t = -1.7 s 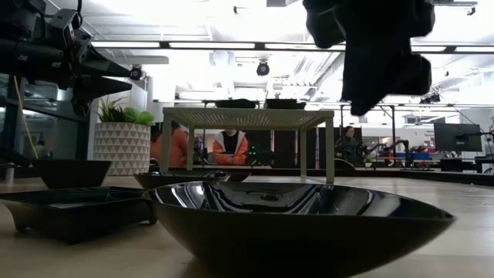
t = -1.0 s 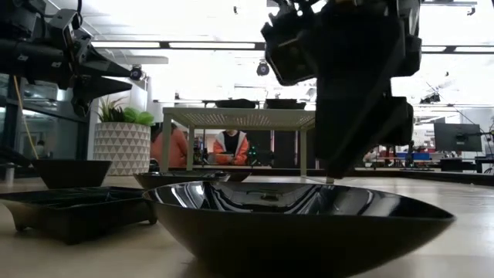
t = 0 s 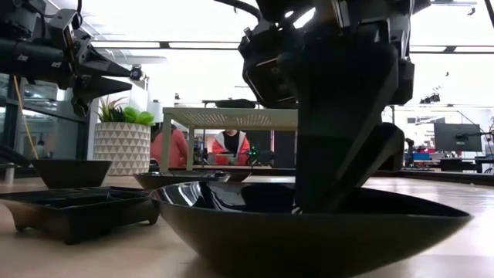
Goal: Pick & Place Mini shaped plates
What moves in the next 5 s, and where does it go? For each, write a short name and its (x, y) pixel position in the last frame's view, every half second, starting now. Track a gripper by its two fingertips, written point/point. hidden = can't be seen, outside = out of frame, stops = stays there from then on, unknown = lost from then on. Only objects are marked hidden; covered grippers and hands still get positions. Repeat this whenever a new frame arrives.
black leaf-shaped dish: (308, 229) (308, 229) (323, 230) (323, 184) (258, 57) (229, 14) (237, 36) (238, 58) (232, 79) (238, 94) (236, 99)
robot's right gripper: (305, 207)/(315, 220) (297, 205)/(308, 217) (307, 202)/(309, 205) (305, 168)/(306, 168) (269, 77)/(269, 77) (246, 26)/(246, 26) (254, 51)/(254, 51) (255, 66)/(255, 66) (245, 86)/(245, 86) (253, 96)/(253, 97) (252, 102)/(252, 102)

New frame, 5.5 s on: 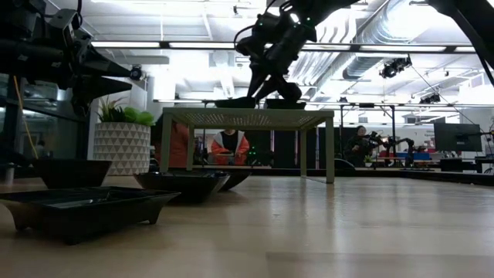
robot's left gripper: (131, 87)/(130, 76) (131, 87)/(130, 76) (131, 87)/(130, 76) (131, 87)/(130, 76) (131, 87)/(130, 76) (131, 87)/(130, 76) (131, 87)/(131, 76) (124, 91)/(123, 81) (83, 146)/(87, 138) (76, 167)/(81, 164) (76, 167)/(80, 164)
robot's right gripper: (248, 98)/(252, 102) (247, 85)/(251, 89) (273, 66)/(276, 69) (304, 68)/(306, 70) (316, 78)/(318, 82) (324, 68)/(325, 72) (321, 62)/(322, 67) (322, 62)/(322, 66) (322, 59)/(322, 64) (321, 55)/(321, 60) (321, 54)/(320, 59)

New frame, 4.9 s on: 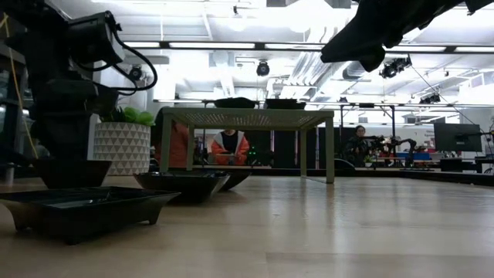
black square dish: (73, 175) (73, 175) (80, 171) (99, 148) (140, 96) (186, 28) (208, 39) (226, 44) (231, 39) (234, 37) (239, 36)
robot's left gripper: (77, 167)/(81, 164) (77, 167)/(80, 164) (76, 165)/(76, 165) (96, 131)/(96, 131) (134, 86)/(134, 86) (169, 25)/(169, 25) (189, 35)/(189, 35) (207, 36)/(207, 36) (214, 29)/(214, 29) (215, 26)/(215, 26) (226, 28)/(226, 28)
robot's right gripper: (321, 54)/(320, 59) (320, 54)/(320, 59) (320, 54)/(320, 59) (321, 54)/(320, 59) (319, 54)/(320, 59) (298, 41)/(302, 46) (281, 31)/(286, 36) (263, 24)/(268, 29) (262, 32)/(267, 38) (256, 37)/(265, 47) (256, 42)/(265, 52)

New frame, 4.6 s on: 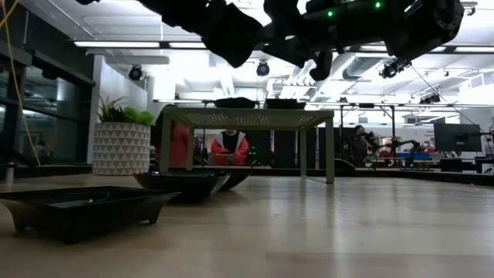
black square dish: (234, 36) (240, 36) (241, 36) (244, 33) (249, 34) (248, 33) (248, 32) (250, 32) (251, 32) (269, 25) (289, 25)
robot's left gripper: (216, 27)/(216, 27) (226, 27)/(226, 27) (226, 26)/(226, 26) (229, 27)/(229, 27) (236, 27)/(237, 28) (234, 28)/(242, 33) (232, 23)/(242, 29) (230, 17)/(240, 24) (231, 10)/(240, 17) (217, 4)/(226, 11) (184, 27)/(190, 26)
robot's right gripper: (254, 38)/(262, 48) (256, 44)/(265, 53) (255, 41)/(262, 49) (258, 44)/(261, 47) (260, 46)/(260, 46) (260, 46)/(260, 46) (259, 44)/(259, 44) (260, 47)/(260, 47) (263, 51)/(263, 51) (279, 41)/(279, 41) (296, 39)/(296, 39)

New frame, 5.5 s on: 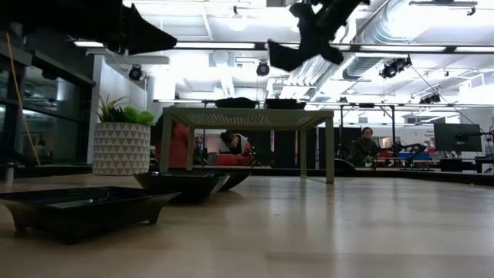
black square dish: (286, 56) (283, 76) (288, 80) (285, 89) (283, 91) (282, 91) (283, 93) (283, 94) (283, 98) (283, 102) (283, 104)
robot's left gripper: (173, 44)/(176, 40) (171, 57)/(169, 50) (170, 62)/(167, 55) stops
robot's right gripper: (294, 65)/(294, 65) (293, 85)/(293, 85) (298, 88)/(298, 88) (296, 94)/(296, 94) (296, 98)/(296, 98) (294, 98)/(294, 98) (297, 99)/(297, 99) (296, 100)/(296, 100) stops

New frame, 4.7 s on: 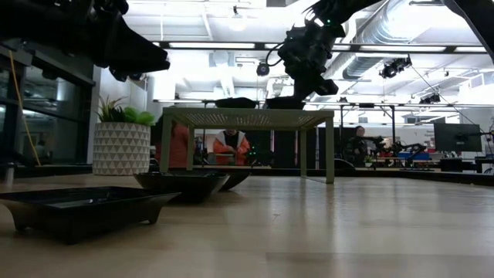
robot's left gripper: (170, 63)/(167, 54) (169, 66)/(167, 56) (164, 80)/(163, 70) (162, 86)/(161, 77) (161, 133)/(163, 127) (175, 146)/(182, 138) (175, 163)/(181, 158) (182, 168)/(188, 161) (181, 174)/(188, 168) (185, 177)/(192, 171) (184, 179)/(189, 175)
robot's right gripper: (295, 100)/(298, 103) (297, 97)/(300, 100) (302, 80)/(305, 83) (292, 79)/(294, 81) (300, 52)/(302, 56) (318, 39)/(319, 45) (348, 17)/(347, 25) (341, 25)/(339, 33) (338, 15)/(337, 24) stops

